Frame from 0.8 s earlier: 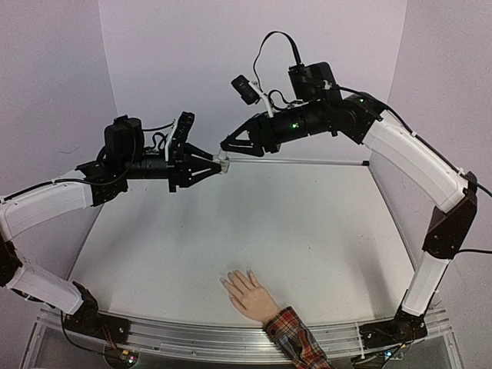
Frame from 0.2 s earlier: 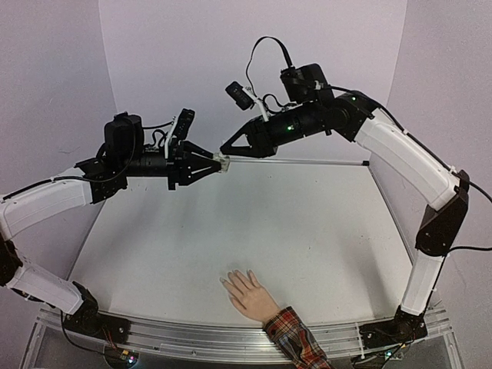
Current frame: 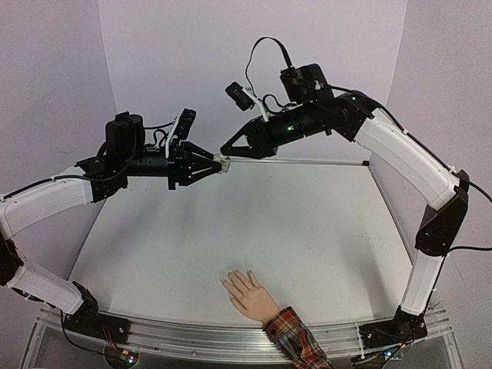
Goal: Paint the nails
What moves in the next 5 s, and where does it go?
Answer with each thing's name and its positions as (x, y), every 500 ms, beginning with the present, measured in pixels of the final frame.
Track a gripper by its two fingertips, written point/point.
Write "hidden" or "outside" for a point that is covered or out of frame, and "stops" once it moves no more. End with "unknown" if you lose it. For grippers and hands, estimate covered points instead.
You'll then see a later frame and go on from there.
clear nail polish bottle with white cap: (223, 161) (223, 162) (227, 164) (264, 173) (304, 185) (315, 192) (318, 211) (319, 216) stops
left gripper: (222, 167)/(219, 158) (222, 168)/(220, 160) (222, 167)/(217, 155) (214, 160)/(197, 146) (198, 152)/(171, 143) (185, 147)/(156, 141) (184, 148)/(155, 142) (184, 149)/(155, 142) (184, 149)/(156, 142) (175, 158)/(147, 154) (146, 169)/(122, 171)
right gripper: (221, 150)/(224, 148) (219, 151)/(223, 149) (222, 154)/(227, 151) (261, 166)/(265, 163) (300, 182)/(305, 179) (309, 190)/(315, 187) (312, 208)/(319, 205) (310, 214)/(319, 208) (306, 214)/(318, 203) (329, 203)/(335, 188) (350, 218)/(354, 199)

